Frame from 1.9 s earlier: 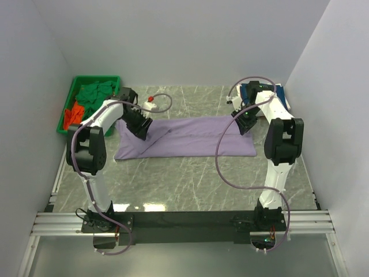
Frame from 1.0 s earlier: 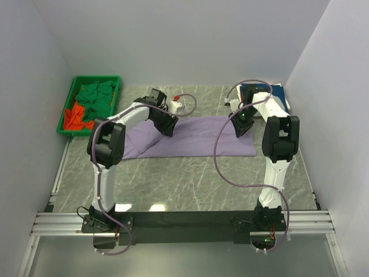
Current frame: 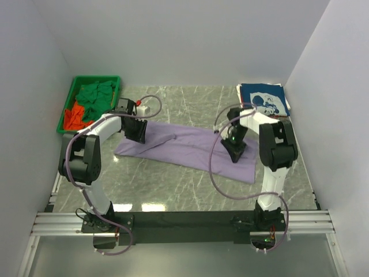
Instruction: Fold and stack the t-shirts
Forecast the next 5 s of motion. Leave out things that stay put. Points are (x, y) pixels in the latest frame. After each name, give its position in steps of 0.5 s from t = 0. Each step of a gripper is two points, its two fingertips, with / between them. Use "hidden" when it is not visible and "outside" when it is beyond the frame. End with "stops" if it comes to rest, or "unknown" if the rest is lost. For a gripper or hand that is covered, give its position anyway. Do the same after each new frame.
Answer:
purple t-shirt: (190, 148) (191, 141) (190, 143) (190, 151) (191, 152) (192, 145) (188, 145) (185, 147) (183, 144) stops
robot's left gripper: (140, 141)/(145, 143) (146, 110)/(152, 113) (144, 100)/(150, 102) (149, 118)/(153, 119) (161, 119)/(164, 119) (171, 108)/(177, 110) (150, 96)/(157, 98) (165, 119)/(169, 120) (172, 117)/(175, 117) (160, 116)/(167, 120) (148, 173)/(149, 188)
robot's right gripper: (234, 163)/(234, 162) (232, 157)/(233, 155) (229, 159)/(229, 159) (214, 188)/(214, 188) (220, 162)/(220, 161) (218, 165)/(218, 165) (204, 183)/(205, 183) (197, 186)/(198, 183) (208, 162)/(211, 160) (210, 167)/(212, 163) (208, 200)/(207, 189)

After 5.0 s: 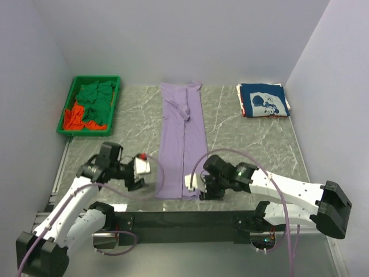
purple t-shirt: (183, 144) (183, 144) (183, 144) (183, 144) (184, 141) (183, 129) (183, 125) (183, 121) stops
robot's left gripper: (148, 170)/(149, 185) (156, 184)/(153, 196) (159, 191)/(154, 201) (159, 194)/(159, 194) (162, 186)/(162, 186) (163, 165)/(163, 165) (162, 141)/(162, 141) (162, 125)/(162, 125) (156, 115)/(158, 123) (154, 122)/(157, 133) (161, 146)/(161, 157)
robot's right gripper: (208, 198)/(207, 187) (207, 203)/(205, 194) (204, 201)/(202, 192) (201, 195)/(201, 195) (205, 189)/(205, 189) (207, 166)/(207, 166) (203, 140)/(203, 140) (201, 127)/(201, 127) (202, 119)/(201, 113) (210, 128)/(210, 121) (210, 160)/(209, 151)

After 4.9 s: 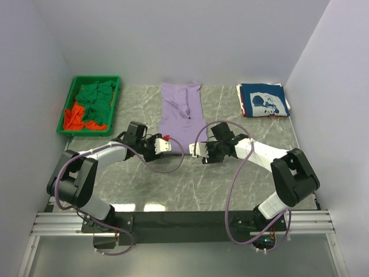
purple t-shirt: (183, 120) (183, 120) (181, 120) (181, 138) (182, 148) (181, 147) (182, 146) (184, 169) stops
robot's left gripper: (160, 146)/(161, 157) (162, 150)/(162, 155) (161, 152)/(161, 152) (158, 169)/(158, 169) (155, 176)/(155, 176) (159, 135)/(159, 135) (162, 135)/(162, 135) (161, 160)/(161, 160) (157, 144)/(159, 150) (178, 145)/(179, 151) (180, 156)/(180, 161)
robot's right gripper: (210, 160)/(209, 151) (207, 156)/(207, 152) (207, 153)/(207, 153) (209, 164)/(209, 164) (211, 171)/(211, 171) (207, 132)/(207, 132) (203, 131)/(203, 131) (206, 158)/(206, 158) (204, 135)/(205, 129) (186, 138)/(188, 137) (185, 148)/(187, 147)

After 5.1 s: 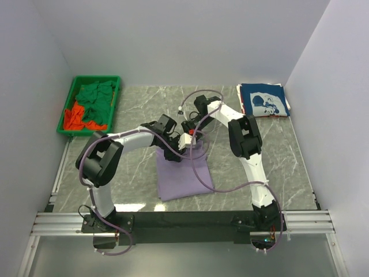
purple t-shirt: (184, 171) (183, 184) (183, 184) (183, 174) (183, 170) (183, 168) (183, 167) (183, 167) (183, 167) (186, 163) (189, 156)
robot's left gripper: (180, 158)/(180, 161) (180, 169)/(180, 170) (181, 167)/(181, 167) (182, 150)/(182, 150) (180, 145)/(180, 145) (182, 143)/(182, 143) (169, 124)/(171, 129) (162, 142)/(164, 145) (164, 143)/(164, 143) (165, 140)/(165, 140) (164, 135)/(164, 135)
robot's right gripper: (184, 148)/(186, 148) (187, 162)/(190, 161) (180, 149)/(182, 148) (178, 160)/(179, 160) (181, 143)/(182, 142) (194, 131)/(199, 130) (203, 140)/(209, 140) (202, 146)/(206, 146) (205, 148)/(205, 148) (210, 142)/(210, 142) (208, 130)/(208, 130)

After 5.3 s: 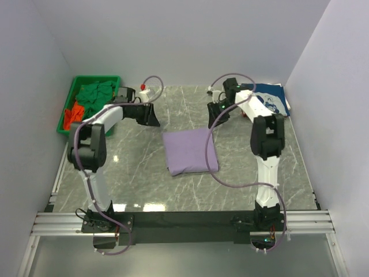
purple t-shirt: (190, 151) (190, 151) (191, 147) (191, 146) (191, 143) (190, 140) stops
robot's left gripper: (157, 125)/(161, 126) (171, 144)/(174, 143) (178, 135)/(179, 134) (170, 125)/(172, 124) (181, 151)/(183, 149) (171, 136)/(173, 135) (180, 156)/(182, 155) (169, 151)/(172, 150) (173, 159)/(175, 157) (172, 145)/(175, 146) (204, 155)/(205, 163)
robot's right gripper: (209, 128)/(213, 127) (206, 146)/(208, 146) (197, 136)/(198, 137) (201, 126)/(202, 127) (196, 151)/(197, 152) (194, 139)/(196, 140) (194, 157)/(196, 159) (201, 154)/(203, 155) (198, 162)/(200, 163) (206, 150)/(209, 151) (223, 140)/(232, 145)

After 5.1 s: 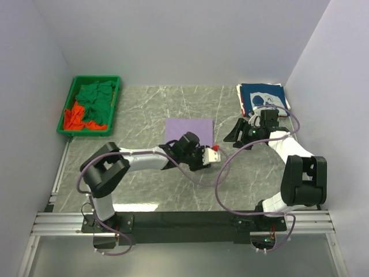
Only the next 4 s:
purple t-shirt: (189, 140) (189, 140) (189, 139) (189, 138) (190, 138) (190, 137) (192, 134) (208, 122) (229, 110)
robot's left gripper: (206, 159)/(206, 167) (207, 159)/(207, 166) (206, 157)/(206, 157) (209, 151)/(209, 151) (208, 149)/(208, 149) (208, 147)/(208, 147) (208, 144)/(208, 144) (176, 115)/(187, 127) (163, 117)/(176, 127)
robot's right gripper: (224, 140)/(233, 145) (225, 144)/(234, 151) (221, 141)/(228, 151) (209, 138)/(215, 148) (202, 135)/(207, 145) (202, 129)/(206, 137) (202, 132)/(202, 132) (215, 109)/(215, 109) (238, 96)/(238, 96)

